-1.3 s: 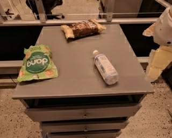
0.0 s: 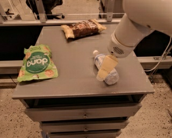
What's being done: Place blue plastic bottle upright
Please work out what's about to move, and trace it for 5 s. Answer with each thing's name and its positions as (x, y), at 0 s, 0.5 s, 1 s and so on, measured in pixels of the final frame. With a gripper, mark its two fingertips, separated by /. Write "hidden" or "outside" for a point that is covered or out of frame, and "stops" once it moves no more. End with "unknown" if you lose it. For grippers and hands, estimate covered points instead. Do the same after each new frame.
clear plastic bottle with blue label: (106, 68) (106, 68) (106, 68) (106, 68) (107, 68) (107, 64) (105, 54) (103, 45) (102, 40) (103, 39) (103, 39)
robot gripper with yellow fingers: (100, 79)/(113, 43) (90, 73)/(107, 45) (87, 70)/(109, 50) (90, 69)/(112, 53) (94, 67)/(110, 57) (96, 62)/(105, 55) (94, 52)/(103, 44) (92, 42)/(100, 34) (93, 38)/(100, 30) (95, 37)/(101, 29) (96, 37)/(102, 29)

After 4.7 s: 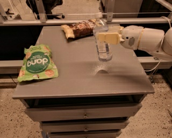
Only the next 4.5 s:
clear plastic bottle with blue label: (103, 38) (103, 38) (102, 36) (102, 39) (102, 44) (102, 48) (103, 51) (103, 54) stops
robot gripper with yellow fingers: (96, 36)/(102, 29) (96, 36)/(102, 29) (97, 36)/(102, 27) (97, 40)/(103, 32) (98, 45)/(103, 36) (98, 49)/(104, 40) (99, 52)/(104, 42) (101, 58)/(108, 42) (109, 71)/(119, 38) (135, 62)/(144, 27)

